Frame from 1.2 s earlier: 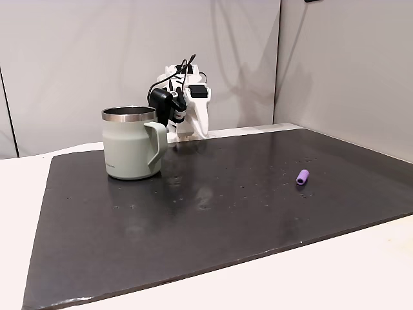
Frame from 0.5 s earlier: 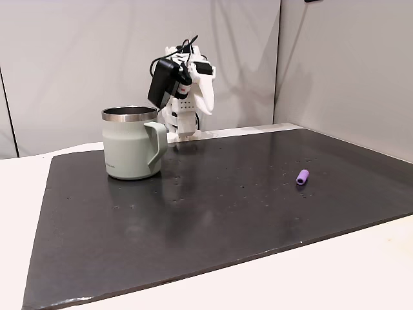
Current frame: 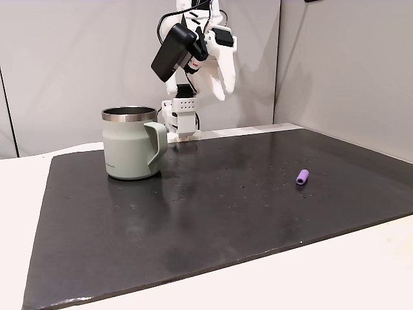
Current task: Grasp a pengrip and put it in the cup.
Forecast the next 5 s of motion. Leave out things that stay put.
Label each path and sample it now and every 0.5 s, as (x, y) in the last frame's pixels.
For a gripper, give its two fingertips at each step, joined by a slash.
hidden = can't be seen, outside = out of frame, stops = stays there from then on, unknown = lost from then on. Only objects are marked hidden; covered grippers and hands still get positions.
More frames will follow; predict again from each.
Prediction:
purple pen grip: (303, 177) (303, 177) (303, 177) (301, 177) (298, 176) (289, 151) (279, 120) (207, 72) (168, 70) hidden hidden
white robot gripper: (223, 100)/(230, 92) (253, 129)/(269, 122) (283, 158)/(308, 153) (294, 173)/(316, 169) (291, 178)/(304, 177) (283, 154)/(293, 153) (274, 122)/(282, 121) (203, 72)/(206, 70) (165, 69)/(164, 68) (146, 71)/(143, 71) (140, 76)/(135, 79)

